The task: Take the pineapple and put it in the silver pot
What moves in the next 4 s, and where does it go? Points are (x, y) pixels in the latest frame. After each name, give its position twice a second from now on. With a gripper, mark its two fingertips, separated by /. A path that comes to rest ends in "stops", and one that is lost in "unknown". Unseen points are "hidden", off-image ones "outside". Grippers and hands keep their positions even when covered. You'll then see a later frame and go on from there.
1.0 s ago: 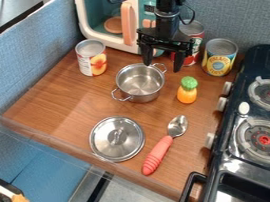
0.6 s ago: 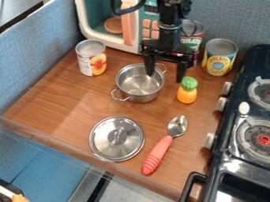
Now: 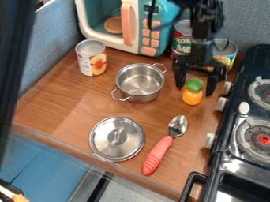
toy pineapple: (193, 92) (187, 90) (167, 82) (146, 74) (136, 77) (137, 82) stops
black robot gripper: (180, 89)/(209, 95) (174, 92)/(197, 97) (154, 85)/(176, 89) (134, 77)/(156, 80) (124, 81)/(146, 83) (125, 87)/(147, 89) (127, 80)/(154, 84) (136, 62)/(163, 69) (138, 59)/(164, 67)

